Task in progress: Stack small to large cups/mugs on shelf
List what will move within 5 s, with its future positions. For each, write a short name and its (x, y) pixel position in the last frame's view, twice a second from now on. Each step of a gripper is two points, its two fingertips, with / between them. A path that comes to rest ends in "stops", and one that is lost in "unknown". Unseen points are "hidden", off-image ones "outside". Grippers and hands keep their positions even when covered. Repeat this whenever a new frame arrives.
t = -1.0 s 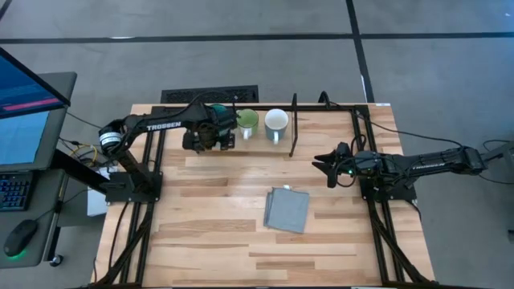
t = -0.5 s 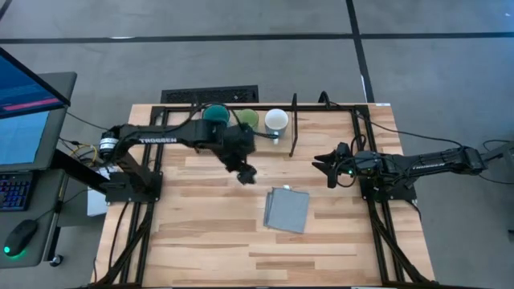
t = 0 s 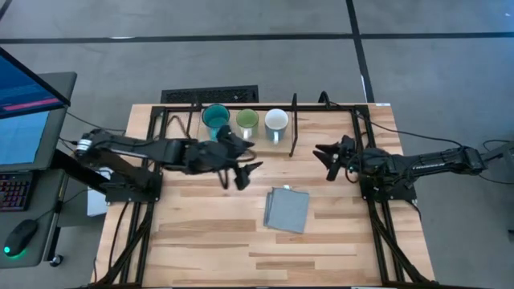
robot's left gripper: (255, 143)/(263, 160) (222, 143)/(227, 160) (210, 149)/(213, 165) (200, 146)/(204, 161) (191, 137)/(198, 150) (192, 135)/(199, 147) (182, 127)/(190, 138) (184, 130)/(192, 140) (187, 134)/(195, 144) stops
robot's right gripper: (313, 152)/(316, 146) (314, 147)/(317, 142) (314, 149)/(317, 143) (315, 147)/(319, 140) (326, 137)/(330, 130) (333, 135)/(337, 128) (332, 136)/(336, 129) (332, 135)/(336, 127) (329, 138)/(332, 130) (325, 142)/(328, 136) (325, 142)/(328, 136)

